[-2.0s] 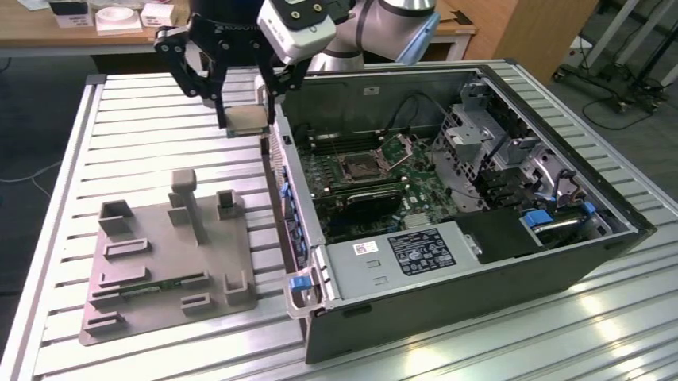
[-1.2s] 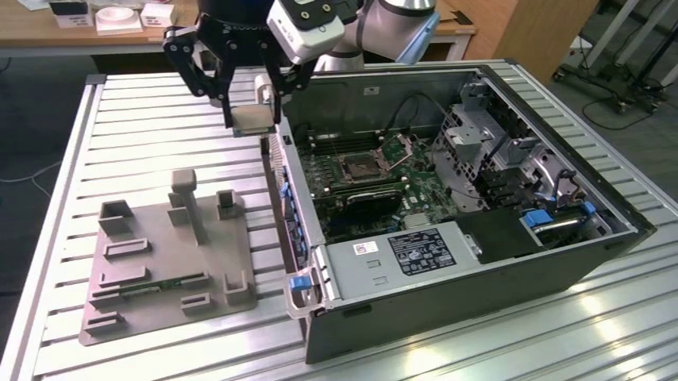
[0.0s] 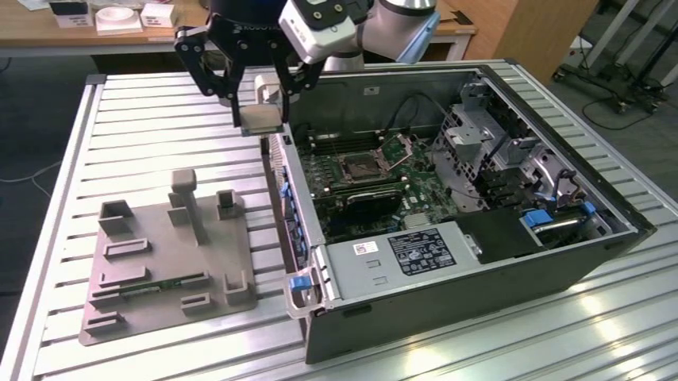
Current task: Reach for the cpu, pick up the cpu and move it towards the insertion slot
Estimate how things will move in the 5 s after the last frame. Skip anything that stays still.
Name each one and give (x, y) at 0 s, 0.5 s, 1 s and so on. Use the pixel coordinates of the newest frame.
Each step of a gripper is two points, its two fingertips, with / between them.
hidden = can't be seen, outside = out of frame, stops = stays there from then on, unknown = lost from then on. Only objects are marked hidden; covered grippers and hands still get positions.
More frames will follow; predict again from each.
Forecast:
square silver CPU: (262, 120) (265, 119) (268, 118) (272, 118) (276, 117) (280, 117) (284, 116) (288, 116) (293, 115) (297, 115) (302, 114)
gripper: (311, 168)/(274, 172) (314, 167)/(277, 172) (317, 167)/(281, 171) (320, 167)/(284, 171) (324, 166)/(287, 170) (327, 166)/(291, 170) (330, 165)/(295, 169) (334, 165)/(298, 169) (338, 164)/(302, 168) (342, 164)/(306, 168) (346, 163)/(311, 167)

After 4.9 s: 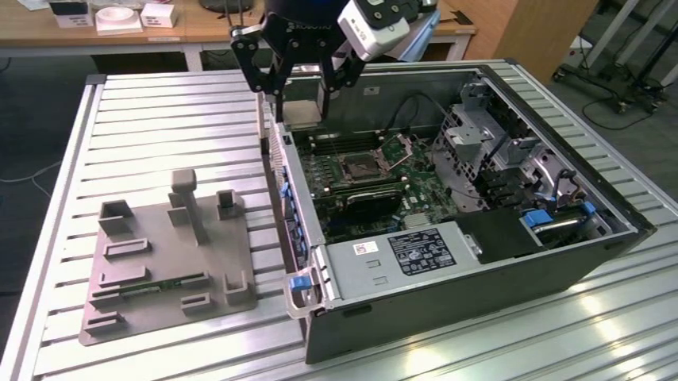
square silver CPU: (301, 114) (306, 114) (311, 113) (317, 113) (322, 113) (327, 112) (333, 108) (335, 102) (333, 95) (332, 88) (332, 82)
gripper: (345, 163)/(310, 167) (349, 162)/(315, 166) (354, 161)/(319, 165) (358, 161)/(324, 164) (363, 160)/(329, 164) (368, 159)/(334, 162) (372, 155)/(339, 159) (375, 149)/(343, 152) (372, 140)/(340, 143) (369, 133)/(338, 135) (369, 126)/(338, 129)

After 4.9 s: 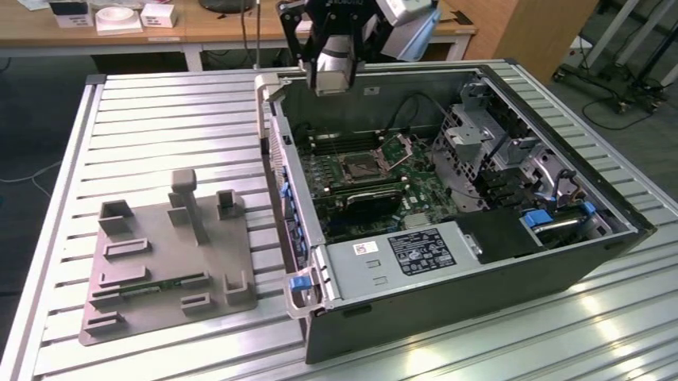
square silver CPU: (332, 83) (333, 78) (336, 74) (339, 71) (340, 71) (341, 70) (343, 70) (345, 69) (349, 68) stops
gripper: (369, 127)/(338, 130) (369, 121)/(339, 124) (371, 116)/(342, 118) (374, 112)/(346, 115) (375, 112)/(346, 114) (375, 112)/(347, 114) (377, 112)/(349, 114) (380, 111)/(352, 113) (383, 110)/(356, 112) stops

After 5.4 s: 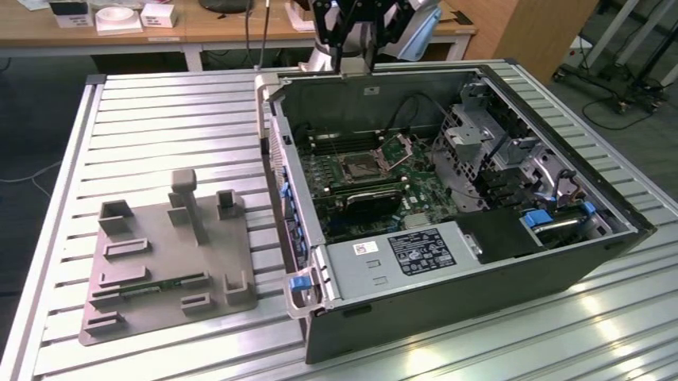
square silver CPU: (354, 68) (354, 67) (355, 65) (356, 64) (356, 64) (356, 64) (356, 64) (358, 62) (362, 61) (369, 60) (370, 60)
gripper: (387, 109)/(360, 111) (387, 107)/(360, 109) (387, 106)/(360, 108) (389, 105)/(361, 107) (389, 104)/(362, 106) (389, 104)/(362, 106) (389, 104)/(362, 106) (389, 103)/(362, 105) (396, 102)/(369, 103) (401, 100)/(374, 102) (401, 98)/(375, 100)

